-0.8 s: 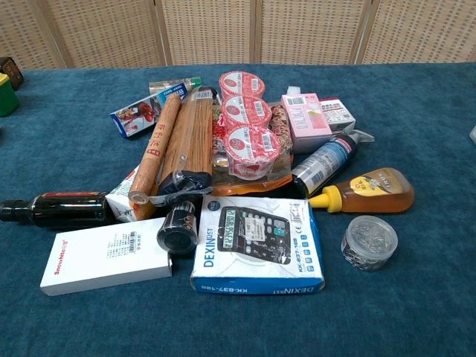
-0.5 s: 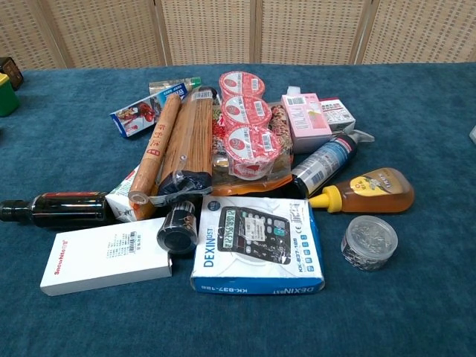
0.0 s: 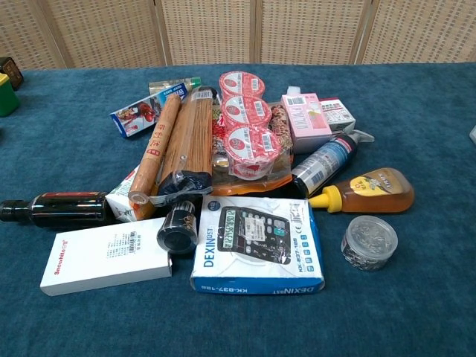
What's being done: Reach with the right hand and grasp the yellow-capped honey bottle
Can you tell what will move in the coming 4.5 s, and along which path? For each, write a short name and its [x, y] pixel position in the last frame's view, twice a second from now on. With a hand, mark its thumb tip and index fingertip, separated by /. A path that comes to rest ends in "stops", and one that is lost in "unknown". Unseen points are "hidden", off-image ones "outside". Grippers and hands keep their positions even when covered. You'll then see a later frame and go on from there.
yellow-capped honey bottle: [367, 193] [367, 193] [367, 193] [367, 193] [367, 193] [367, 193] [367, 191] [371, 189] [396, 151] [416, 65]
right robot hand: outside [463, 156]/[433, 89] [434, 177]/[405, 114] [408, 196]/[379, 137] [393, 208]/[363, 153] [380, 213]/[348, 159] [381, 211]/[345, 160] [387, 208]/[355, 168] [411, 171]/[383, 132] [433, 89]/[409, 42]

